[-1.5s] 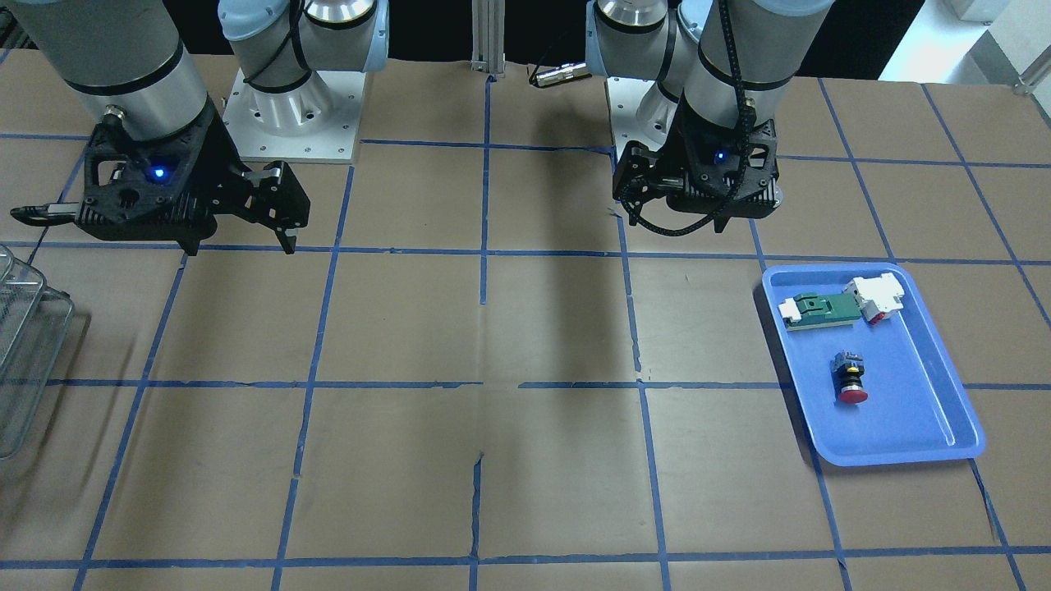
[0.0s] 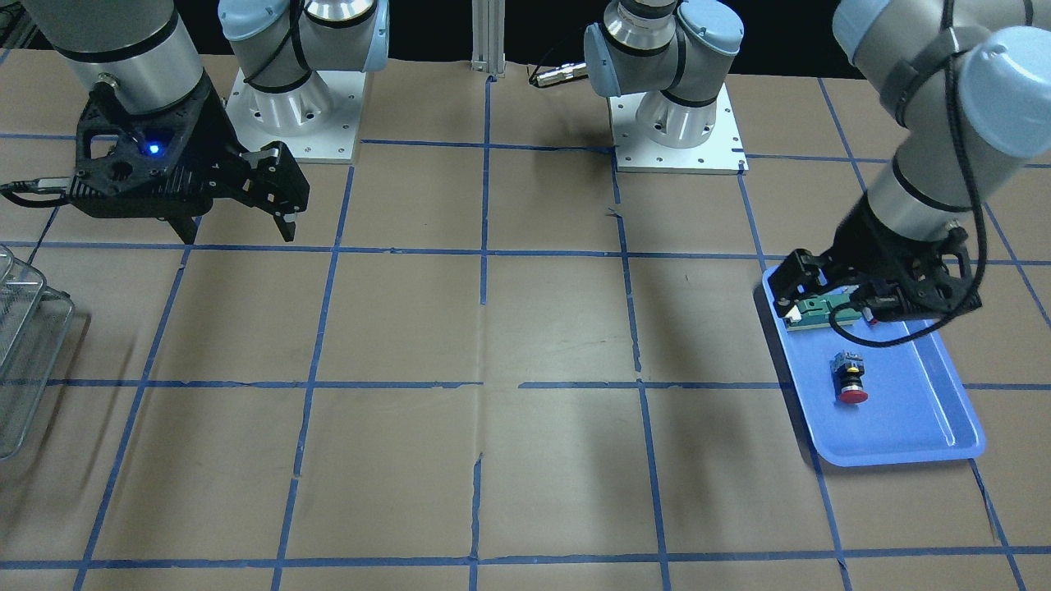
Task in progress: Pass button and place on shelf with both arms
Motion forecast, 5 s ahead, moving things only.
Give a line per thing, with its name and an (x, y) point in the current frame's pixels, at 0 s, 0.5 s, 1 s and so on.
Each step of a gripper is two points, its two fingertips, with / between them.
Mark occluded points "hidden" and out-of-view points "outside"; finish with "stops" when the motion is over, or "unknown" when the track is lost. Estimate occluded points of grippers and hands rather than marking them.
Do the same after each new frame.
red push button: (849, 376) (849, 376) (849, 376) (848, 374) (845, 367) (771, 351) (675, 338) (589, 330) (519, 308) (451, 285) (375, 248)
robot's left gripper: (879, 333)/(810, 334) (913, 385)/(851, 373) (882, 389)/(827, 377) (859, 373)/(829, 367) (852, 366)/(833, 361) (793, 346)/(773, 335) (675, 343)/(656, 326) (609, 337)/(592, 318) (524, 331)/(513, 308) (425, 291)/(422, 268) (363, 257)/(365, 234)
robot's right gripper: (287, 236)/(196, 239) (287, 239)/(195, 244) (288, 239)/(196, 245) (288, 241)/(197, 247) (288, 242)/(196, 248) (283, 243)/(189, 254) (264, 246)/(174, 282) (203, 229)/(120, 290) (244, 185)/(189, 267) (263, 193)/(234, 270) (263, 196)/(240, 271)

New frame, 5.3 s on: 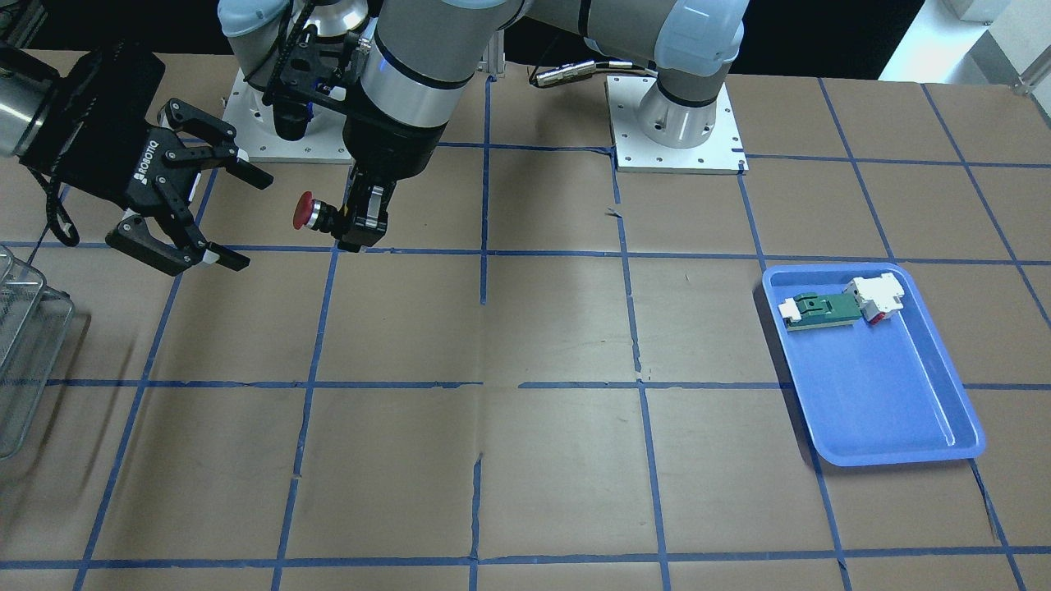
red push button: (327, 218) (312, 203) (308, 194) (306, 185) (305, 181) (307, 177) (306, 174) (220, 222) (134, 270) (76, 302) hidden
robot's left gripper: (347, 246)/(350, 223) (334, 233)/(337, 210) (329, 221)/(333, 198) (328, 214)/(332, 191) (328, 213)/(332, 190) (327, 211)/(331, 189) (328, 209)/(332, 179) (373, 220)/(364, 154) (557, 278)/(498, 218) (654, 280)/(579, 248) (700, 269)/(623, 249)
robot's right gripper: (271, 187)/(248, 262) (285, 174)/(262, 249) (294, 143)/(273, 217) (299, 137)/(278, 210) (306, 135)/(285, 206) (311, 152)/(299, 193) (311, 157)/(302, 189) (309, 159)/(300, 192) (227, 232)/(214, 264) (35, 280)/(9, 310) outside

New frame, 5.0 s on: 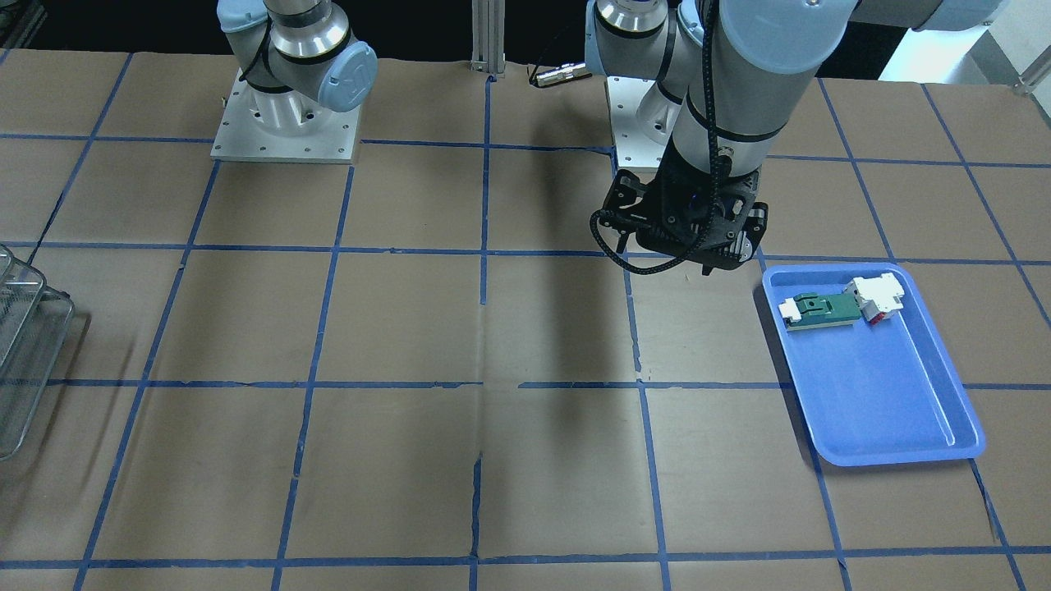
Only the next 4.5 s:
robot's right gripper: outside outside outside outside outside outside (62, 187)/outside (212, 174)/(120, 197) (244, 198)/(152, 207) (248, 205)/(156, 206)

